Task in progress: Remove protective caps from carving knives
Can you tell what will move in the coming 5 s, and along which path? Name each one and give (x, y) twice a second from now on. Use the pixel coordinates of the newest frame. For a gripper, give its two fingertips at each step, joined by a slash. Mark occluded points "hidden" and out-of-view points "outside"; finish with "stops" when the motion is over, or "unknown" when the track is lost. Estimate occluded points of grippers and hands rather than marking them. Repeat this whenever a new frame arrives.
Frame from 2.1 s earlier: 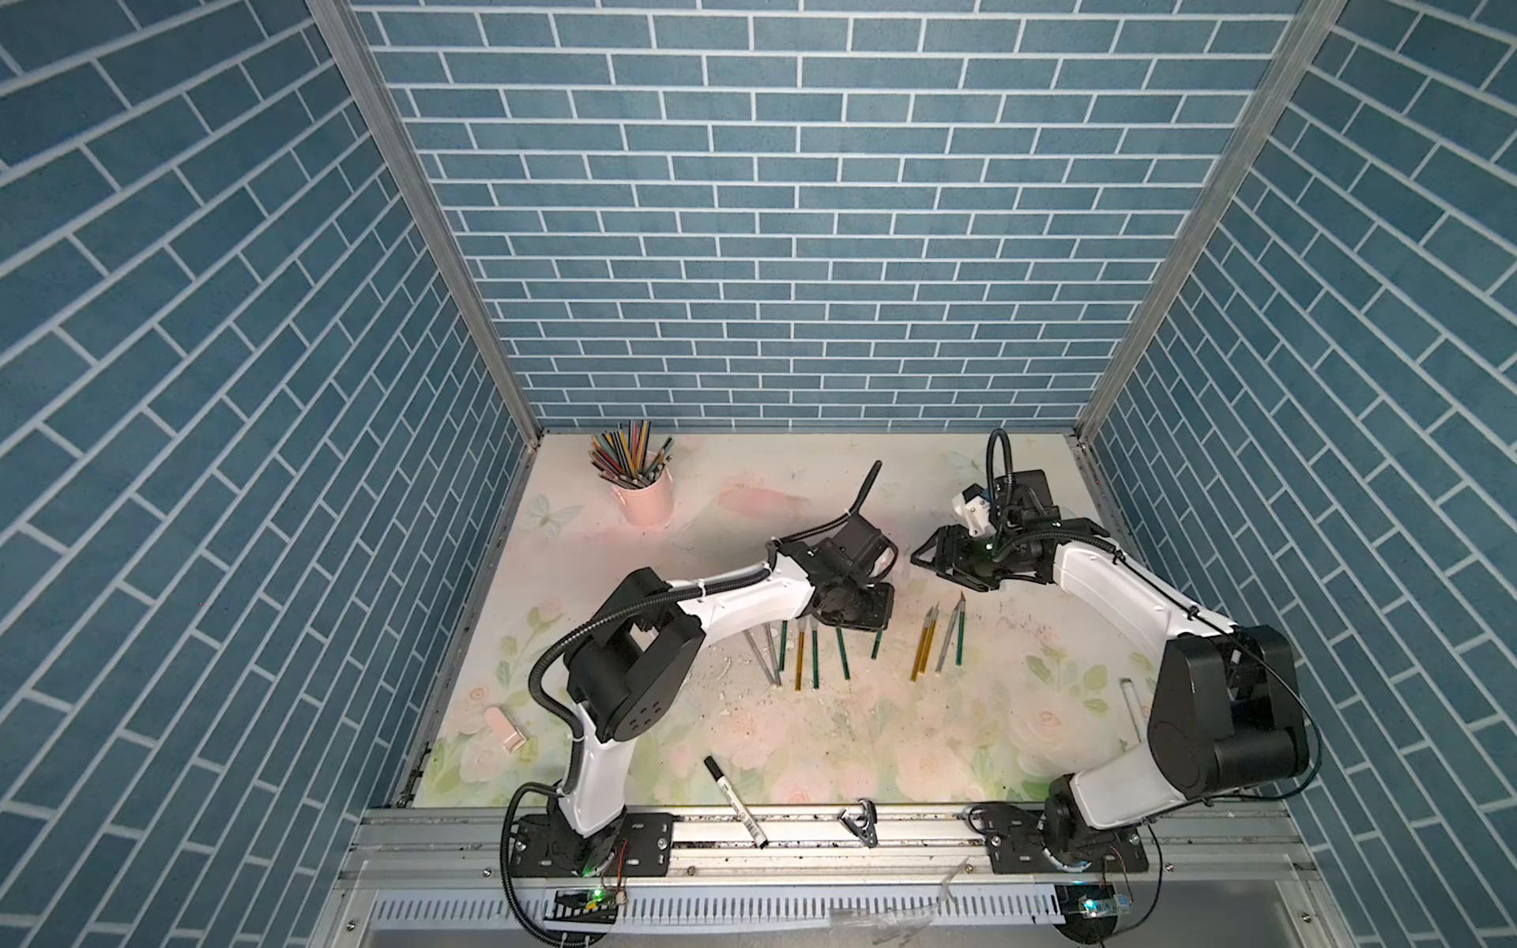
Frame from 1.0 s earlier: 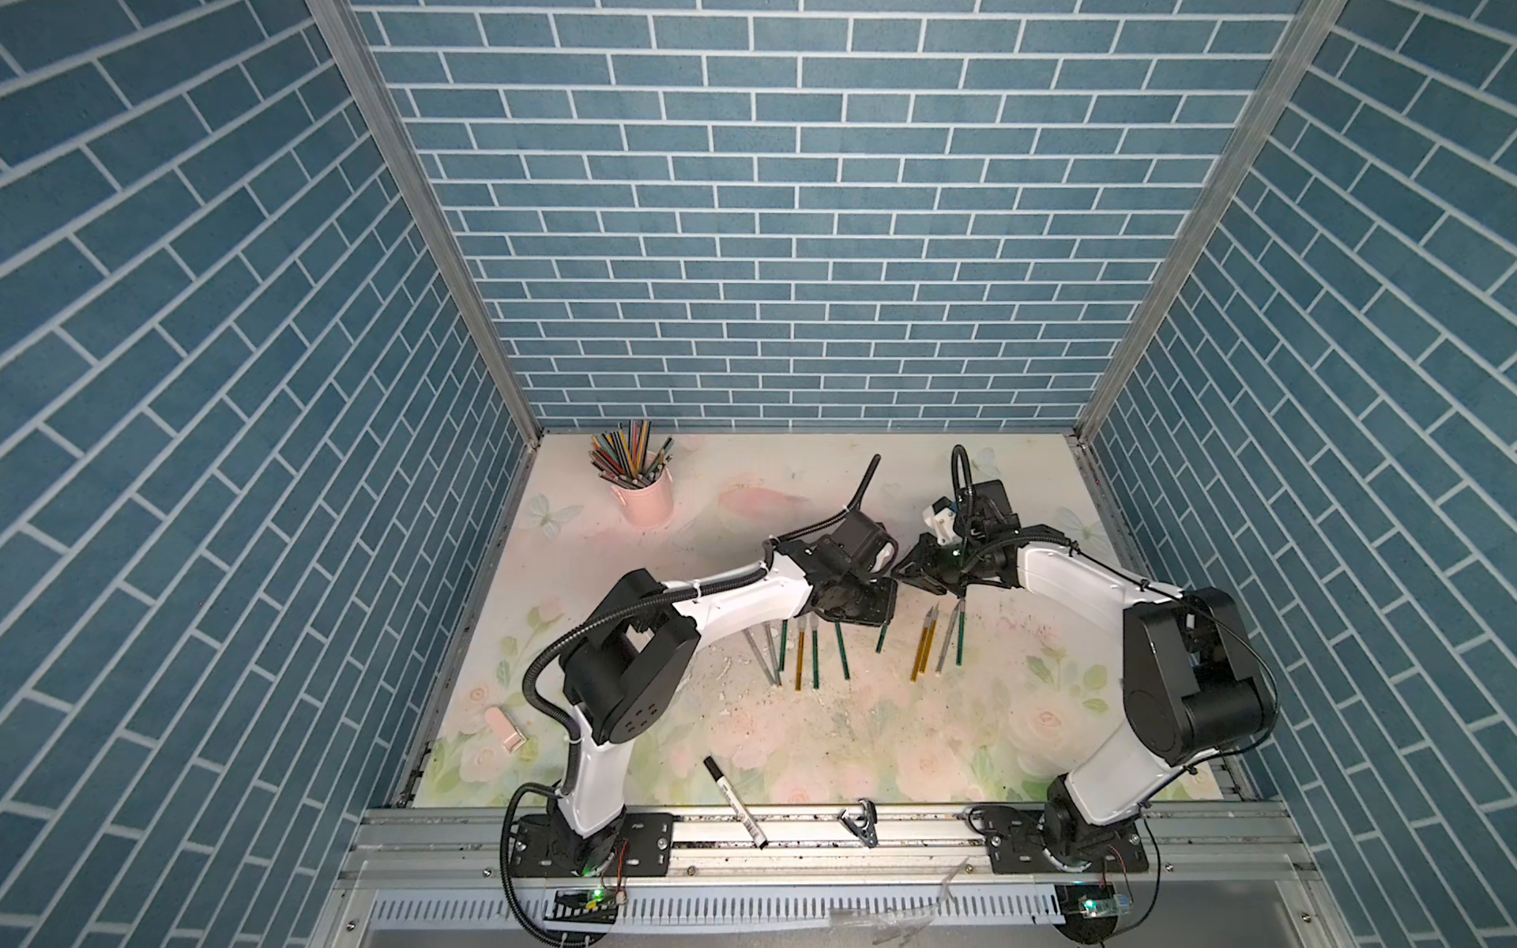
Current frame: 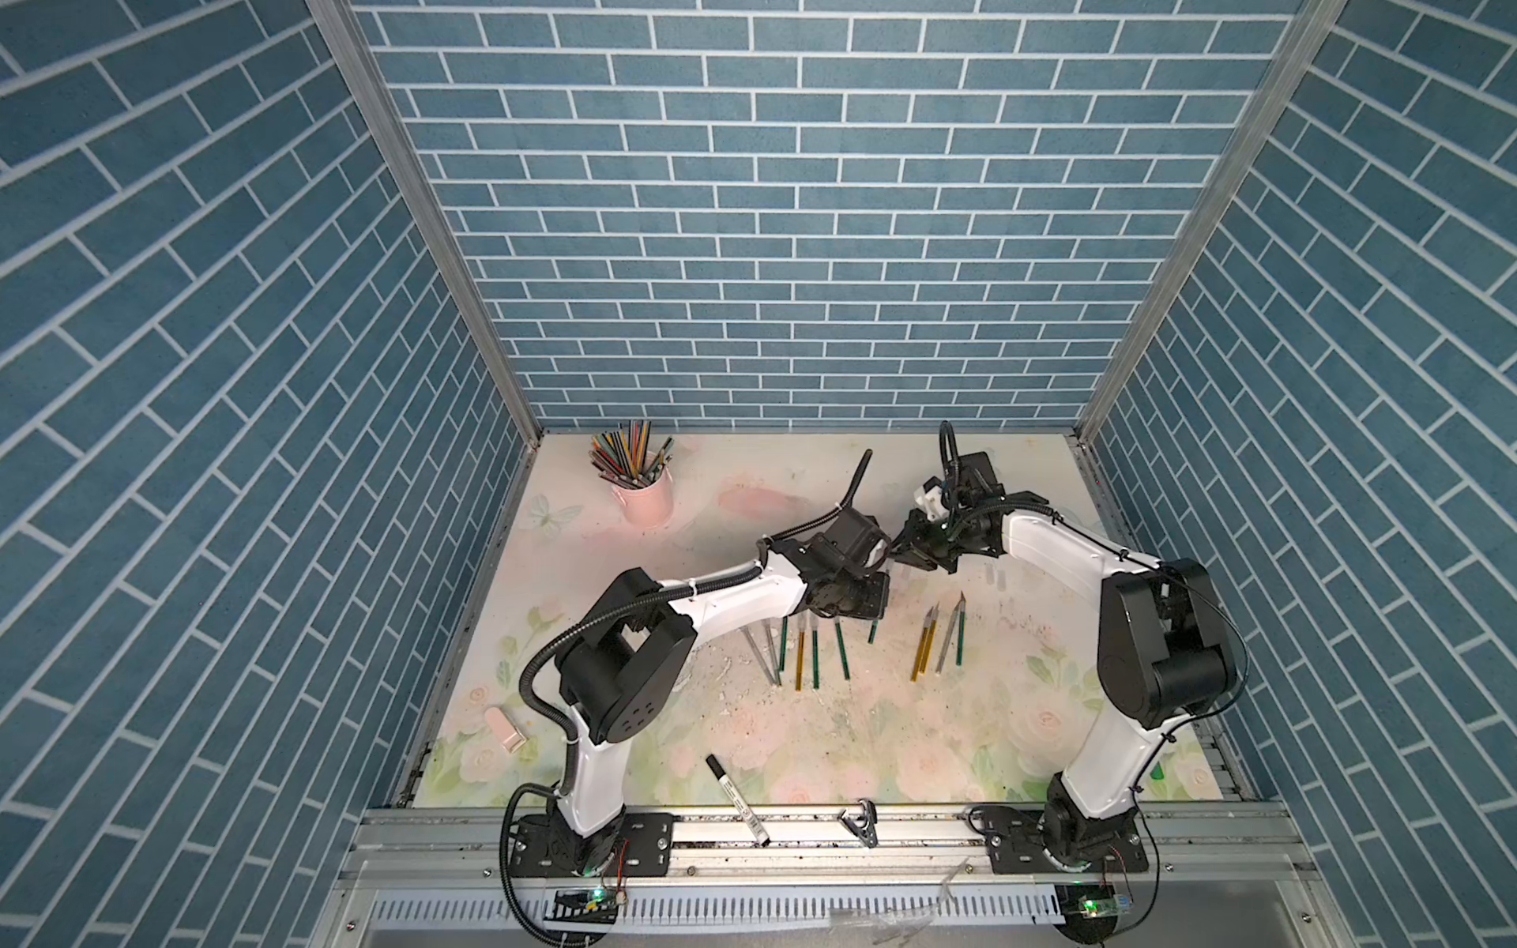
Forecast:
green carving knife: (879, 607) (866, 635) (861, 638) (858, 638) (856, 638) (856, 638) (856, 633) (866, 634) (876, 636) stops
left gripper: (875, 604)/(884, 607) (863, 628)/(873, 630) (859, 631)/(868, 633) (855, 632)/(865, 634) (853, 633)/(863, 635) (853, 633)/(863, 635) (853, 628)/(863, 630) (863, 631)/(872, 633) (872, 634)/(882, 635) (882, 638)/(891, 638) (881, 632)/(898, 632)
right gripper: (884, 552)/(889, 557) (902, 523)/(906, 528) (900, 529)/(904, 534) (891, 550)/(896, 554) (887, 562)/(891, 566) (887, 557)/(901, 566) (877, 540)/(917, 559) (899, 547)/(940, 568) (921, 555)/(963, 577) (943, 562)/(986, 585) (945, 563)/(988, 587)

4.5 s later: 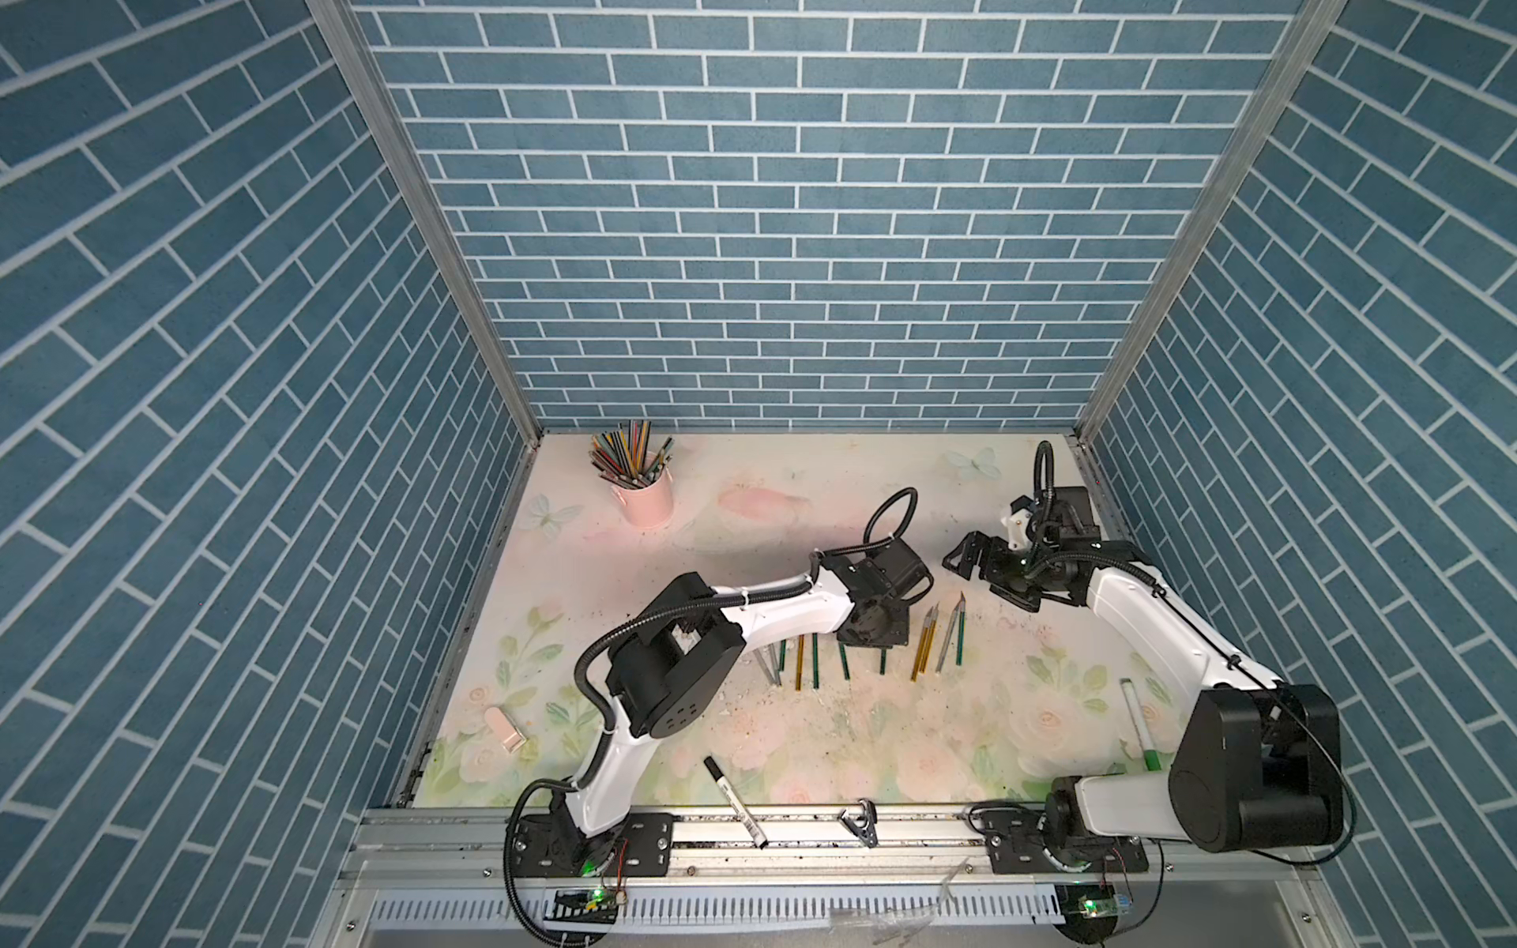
green carving knife: (841, 642) (841, 642) (841, 642) (841, 642) (841, 642) (841, 642) (841, 642) (844, 642) (850, 634) (864, 616) (878, 610)
left gripper: (882, 638)/(891, 638) (881, 632)/(898, 632) (880, 626)/(904, 626) (879, 621)/(910, 621) (852, 628)/(883, 628) (834, 642)/(860, 642) (834, 642)/(858, 642) (839, 642)/(851, 642) (845, 632)/(855, 632) (859, 615)/(869, 617) (873, 608)/(882, 611)
right gripper: (943, 562)/(986, 585) (945, 563)/(988, 587) (947, 565)/(989, 589) (948, 566)/(991, 590) (945, 560)/(987, 583) (943, 557)/(986, 581) (943, 557)/(986, 581) (943, 557)/(986, 581) (941, 555)/(982, 579) (916, 547)/(943, 567) (895, 551)/(913, 567)

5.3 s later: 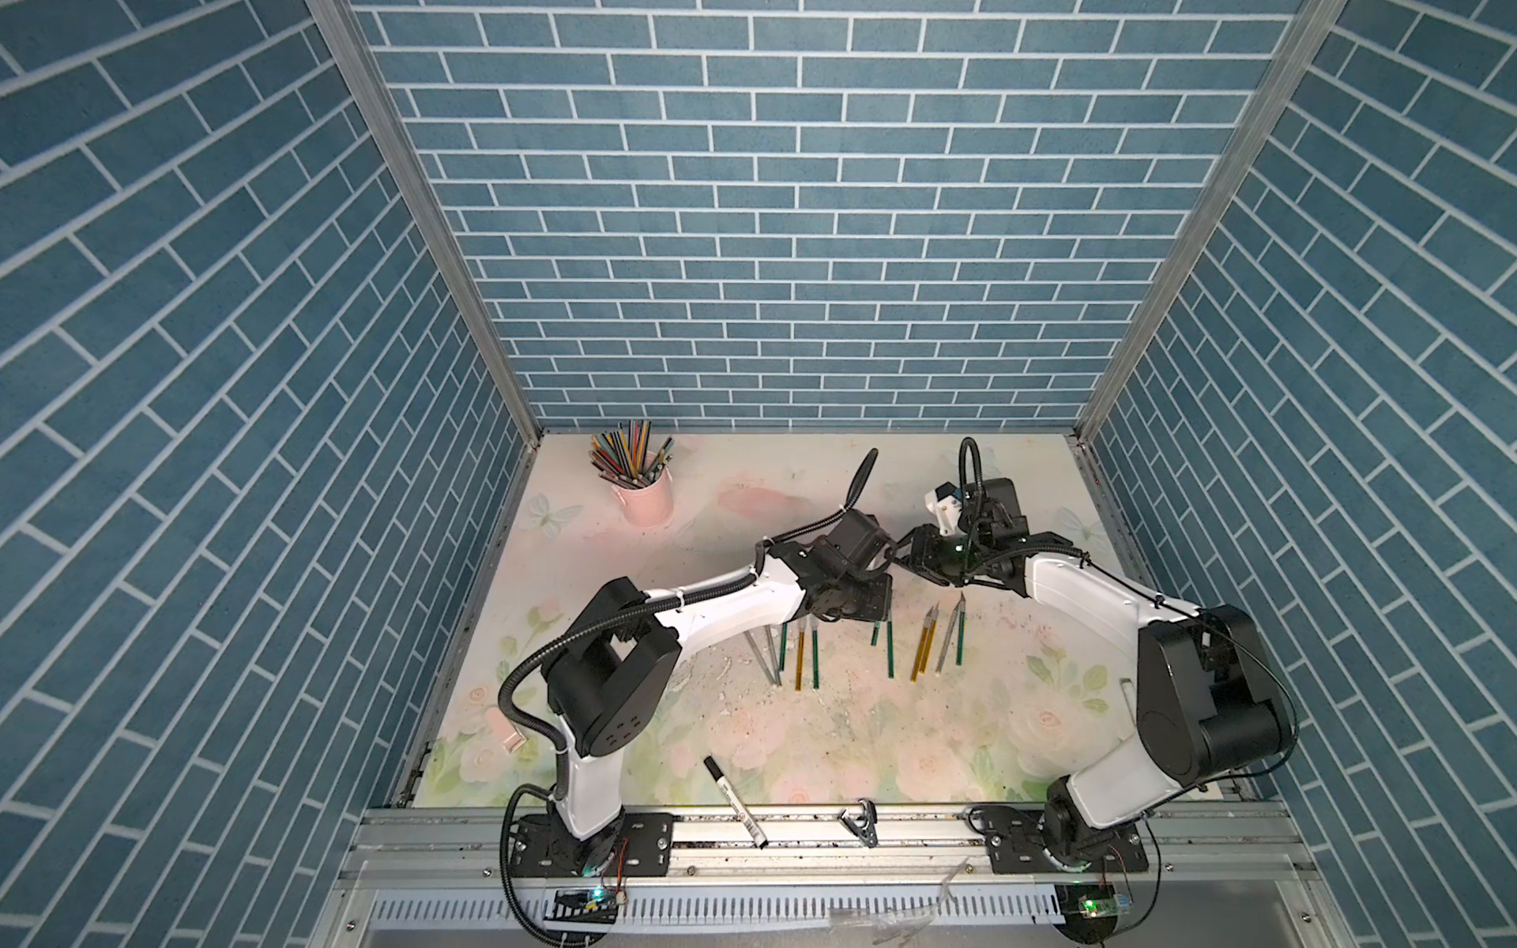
green carving knife: (882, 607) (881, 606) (880, 605) (878, 604) (872, 605) (860, 616) (841, 612) stops
left gripper: (877, 607)/(887, 609) (876, 606)/(886, 608) (875, 605)/(885, 607) (873, 604)/(883, 606) (867, 605)/(877, 607) (855, 616)/(865, 618) (836, 613)/(846, 615) stops
right gripper: (889, 557)/(903, 571) (886, 558)/(897, 568) (883, 559)/(890, 566) (880, 558)/(885, 562) (878, 548)/(883, 553) (881, 522)/(886, 527) (876, 528)/(880, 532) (868, 534)/(873, 539) (857, 541)/(871, 548) (850, 541)/(884, 553) (859, 540)/(897, 556)

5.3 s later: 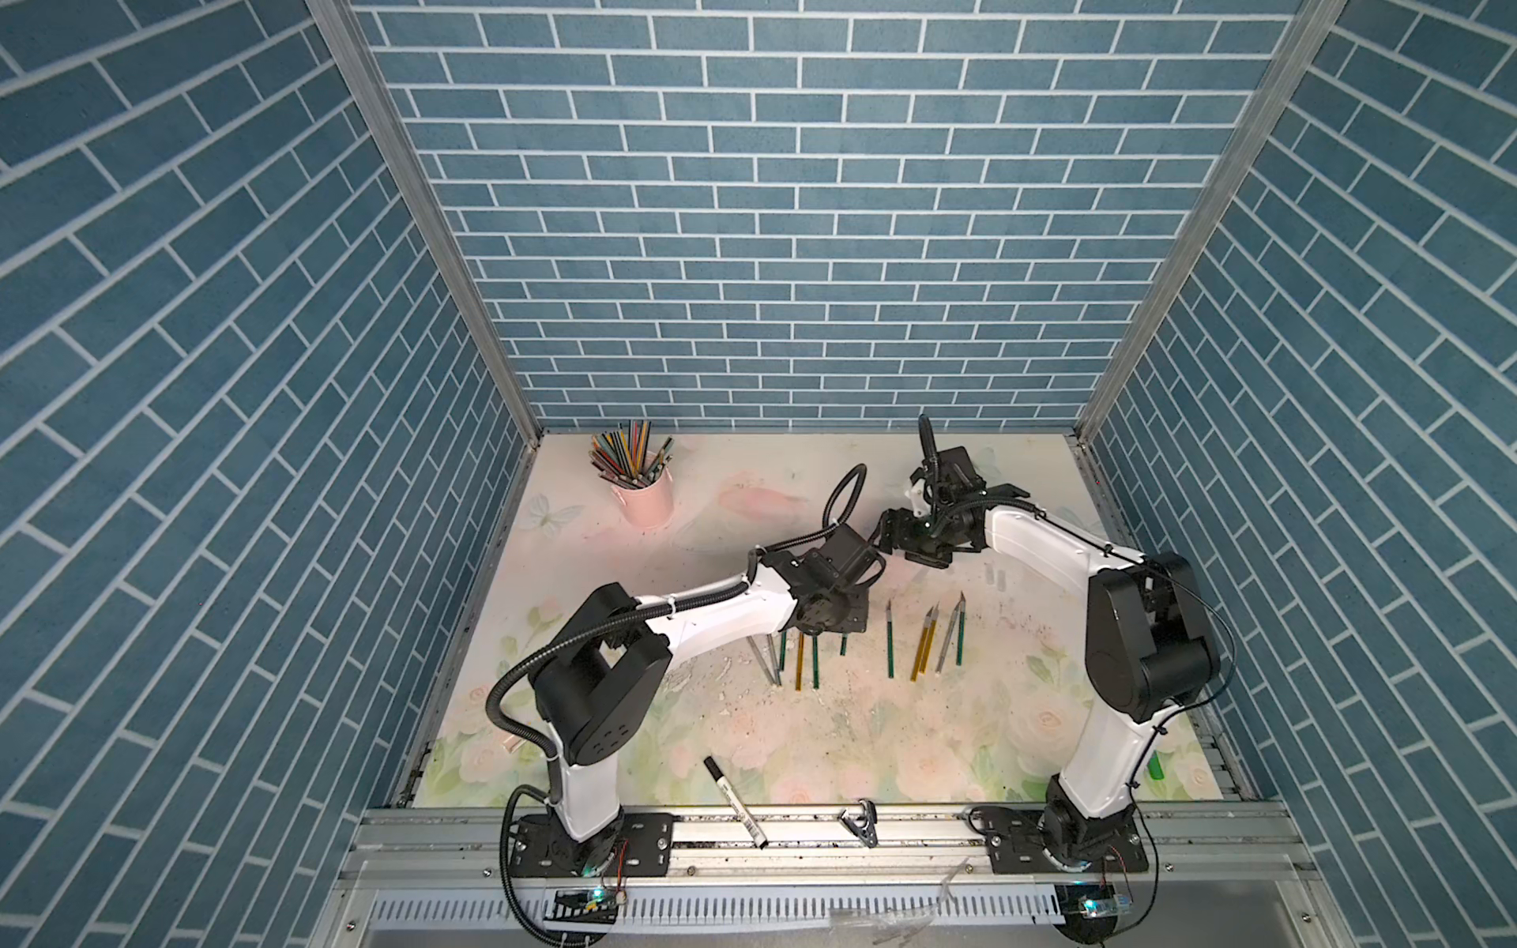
green carving knife: (849, 621) (863, 640) (884, 642) stops
left gripper: (844, 621)/(853, 623) (858, 638)/(868, 638) (860, 633)/(884, 633) (857, 631)/(885, 631) (839, 641)/(868, 641) (837, 654)/(865, 655) (825, 659)/(853, 661) (814, 660)/(841, 661) (811, 661)/(836, 661) stops
right gripper: (870, 543)/(908, 559) (901, 552)/(943, 571) (908, 557)/(948, 576) stops

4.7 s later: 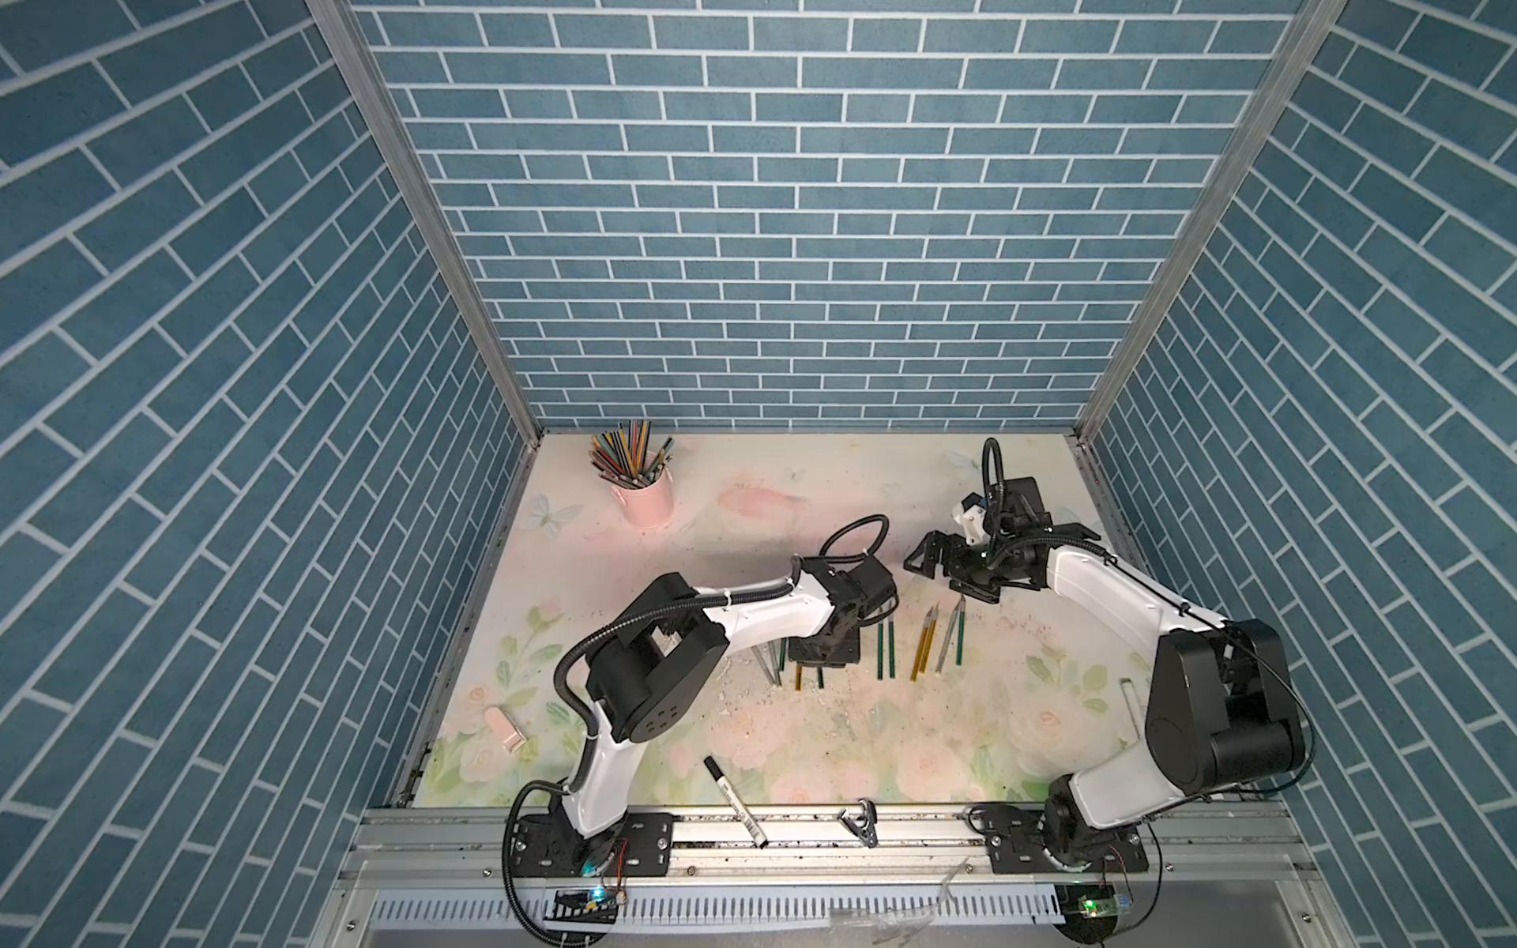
green carving knife: (818, 652) (819, 650) (826, 640) (842, 614) (856, 599) (860, 597) (860, 597) (860, 597) (859, 598) (851, 606) (838, 612)
left gripper: (815, 659)/(825, 659) (815, 657)/(825, 657) (821, 646)/(830, 647) (837, 618)/(847, 620) (850, 602)/(859, 604) (854, 600)/(863, 602) (855, 600)/(864, 602) (856, 600)/(865, 602) (853, 603)/(862, 606) (845, 611)/(855, 614) (833, 617)/(842, 620)
right gripper: (903, 564)/(948, 585) (906, 564)/(950, 585) (908, 563)/(951, 584) (905, 554)/(943, 574) (889, 544)/(919, 561) (873, 545)/(894, 558) (868, 550)/(882, 560) (863, 555)/(870, 562) (863, 555)/(868, 559) (861, 545)/(866, 549) (859, 541)/(864, 546)

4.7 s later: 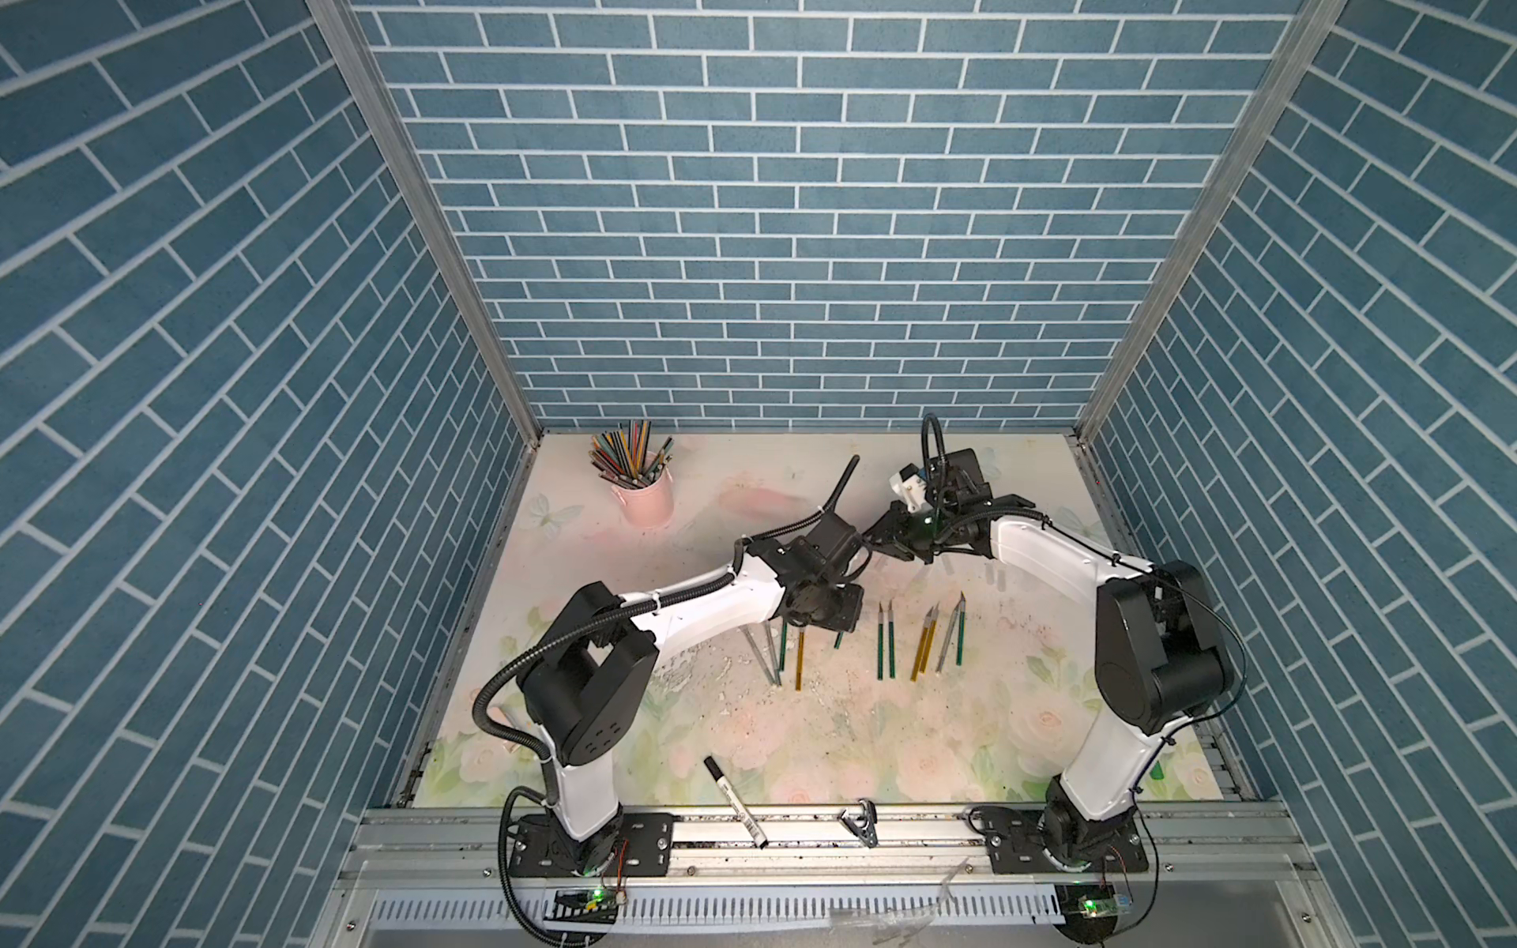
green carving knife: (846, 611) (832, 613) (818, 615) (806, 616) (806, 616) (806, 616) (814, 622) (828, 633) stops
left gripper: (841, 616)/(851, 619) (827, 618)/(837, 620) (813, 620)/(823, 622) (801, 621)/(811, 623) (801, 621)/(811, 623) (801, 621)/(811, 623) (810, 627)/(819, 630) (823, 638)/(833, 640) (831, 642)/(840, 642) (832, 646)/(843, 646) (820, 644)/(845, 644)
right gripper: (860, 538)/(865, 543) (858, 543)/(863, 548) (855, 548)/(860, 553) (853, 552)/(858, 557) (852, 552)/(862, 558) (846, 550)/(875, 562) (855, 525)/(889, 537) (877, 535)/(916, 549) (897, 549)/(939, 564) (906, 556)/(949, 572) (908, 554)/(951, 573)

